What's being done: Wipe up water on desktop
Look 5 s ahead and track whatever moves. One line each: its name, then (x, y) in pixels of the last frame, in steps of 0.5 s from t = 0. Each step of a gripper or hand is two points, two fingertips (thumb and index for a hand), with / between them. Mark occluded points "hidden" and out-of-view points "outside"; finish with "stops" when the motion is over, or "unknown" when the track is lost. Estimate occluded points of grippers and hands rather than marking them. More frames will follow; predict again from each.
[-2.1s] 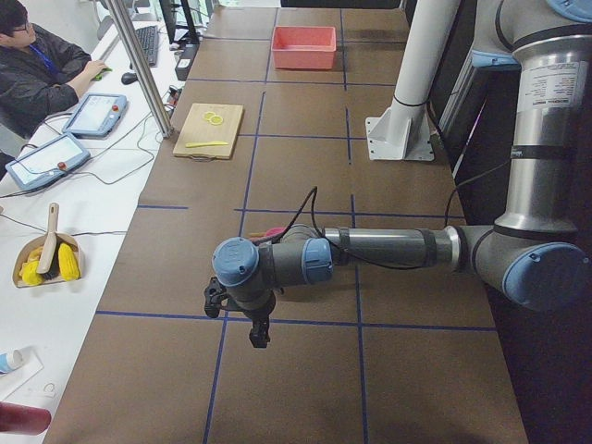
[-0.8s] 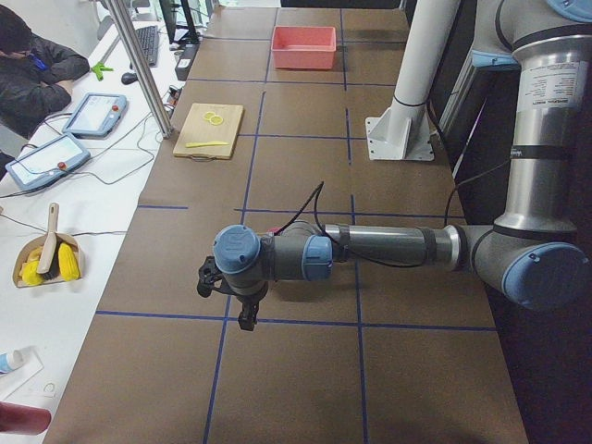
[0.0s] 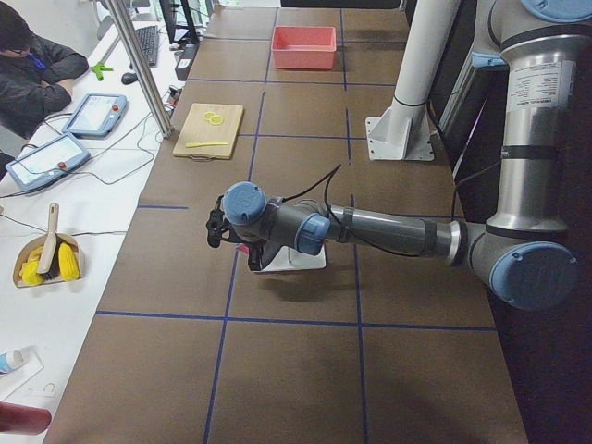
grey and pink cloth: (269, 245) (269, 245) (269, 245) (268, 245) (266, 245) (264, 245) (253, 215) (241, 183) (245, 159) (249, 136) (253, 113)
hand on the left: (67, 80)/(70, 79) (60, 90)/(65, 89) (54, 100)/(60, 98) (51, 105)/(57, 104) outside outside outside (51, 103)/(57, 100) stops
robot's left gripper: (259, 262)/(261, 231) (267, 252)/(268, 223) (269, 257)/(269, 228) (271, 254)/(271, 228) (272, 241)/(272, 237) (272, 236)/(272, 235) (264, 216)/(264, 215) (243, 164)/(243, 163) (240, 131)/(239, 130) (246, 118)/(246, 117) (255, 97)/(254, 97)
robot's right gripper: outside outside outside outside outside outside outside outside (282, 10)/(282, 6) (274, 26)/(274, 24) (279, 45)/(275, 43)

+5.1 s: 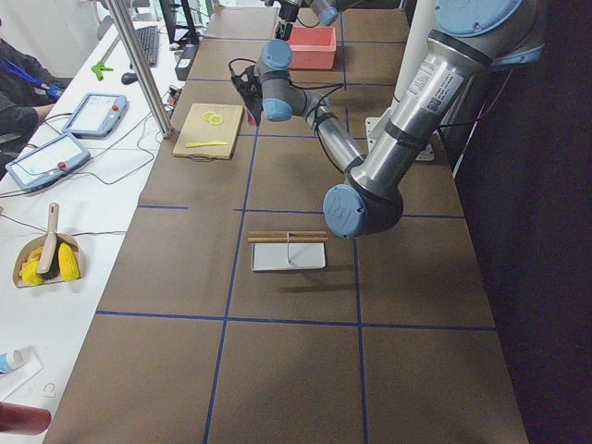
grey and pink cloth: (253, 110) (262, 107) hidden hidden hidden hidden hidden hidden (303, 83) (301, 81) (300, 79)
hand on the left: (51, 105)/(56, 103) (52, 97)/(59, 99) (51, 85)/(59, 86) (51, 73)/(58, 71) (51, 65)/(57, 62) stops
robot's left gripper: (255, 95)/(254, 94) (261, 90)/(261, 90) (280, 90)/(280, 89) (291, 87)/(291, 86) (293, 86)/(293, 86) (293, 87)/(292, 86) (294, 89)/(292, 85) (297, 97)/(287, 76) (285, 96)/(274, 74) (263, 106)/(252, 82) (243, 123)/(239, 98)
robot's right gripper: (280, 48)/(276, 46) (297, 77)/(285, 73) (298, 87)/(286, 79) (301, 91)/(288, 82) (301, 93)/(291, 86) (296, 92)/(295, 91) (296, 91)/(295, 91) (296, 89)/(295, 89) (298, 84)/(297, 83) (299, 76)/(299, 75) (297, 70)/(297, 69)

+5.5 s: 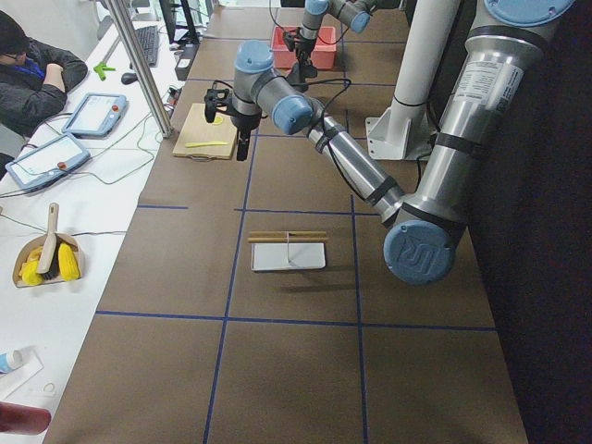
grey and pink cloth: (298, 78) (299, 83) (302, 88) (307, 94) (310, 99) (312, 104) (303, 99) (293, 92) (290, 90) (295, 94) (300, 98)
robot's left gripper: (240, 159)/(242, 135) (242, 195)/(247, 169) (245, 203)/(251, 177) (249, 226)/(257, 200) (254, 264)/(264, 237) (255, 267)/(265, 239) (254, 265)/(265, 237) (255, 265)/(265, 238) (256, 272)/(266, 244) (256, 276)/(266, 247) (262, 296)/(269, 266)
robot's right gripper: (300, 70)/(300, 69) (298, 75)/(297, 74) (300, 84)/(300, 83) (306, 89)/(305, 89) (317, 102)/(317, 101) (313, 102)/(312, 102) (294, 91)/(294, 90) (286, 83)/(286, 82) (291, 88)/(291, 88) (305, 98)/(305, 97) (310, 99)/(309, 99)

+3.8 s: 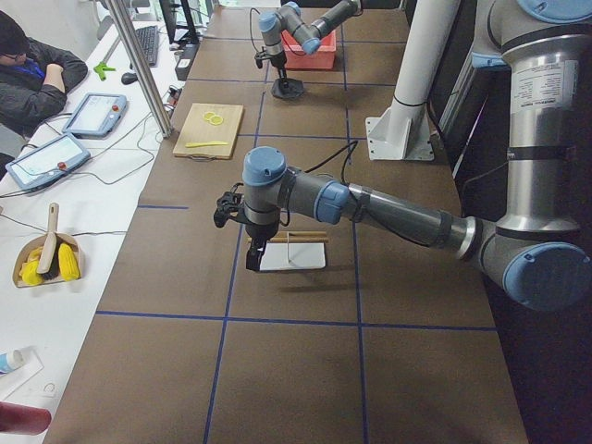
grey and pink cloth: (288, 89) (293, 92) (298, 96) (302, 93) (299, 63) (296, 32) (299, 36) (302, 43) (304, 48) stops
robot's left gripper: (256, 269)/(266, 241) (256, 275)/(266, 246) (258, 283)/(266, 253) (267, 311)/(272, 280) (274, 322)/(280, 288) (272, 316)/(278, 283) stops
robot's right gripper: (288, 85)/(287, 84) (299, 94)/(298, 93) (311, 102)/(311, 101) (298, 85)/(298, 84) (282, 48)/(282, 48) (298, 23)/(298, 23) (307, 12)/(307, 11) (308, 11)/(307, 10) (308, 12)/(306, 4) (307, 10)/(305, 2) (305, 2)/outside

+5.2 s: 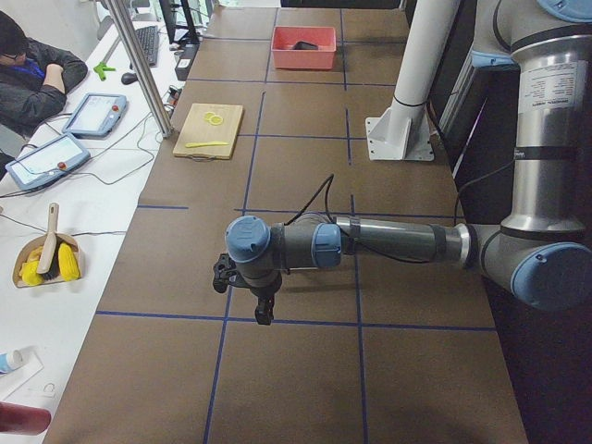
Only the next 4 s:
robot's left gripper: (270, 317)/(276, 284) (271, 320)/(276, 286) (275, 328)/(279, 294) (272, 329)/(277, 295) (269, 333)/(274, 298) stops

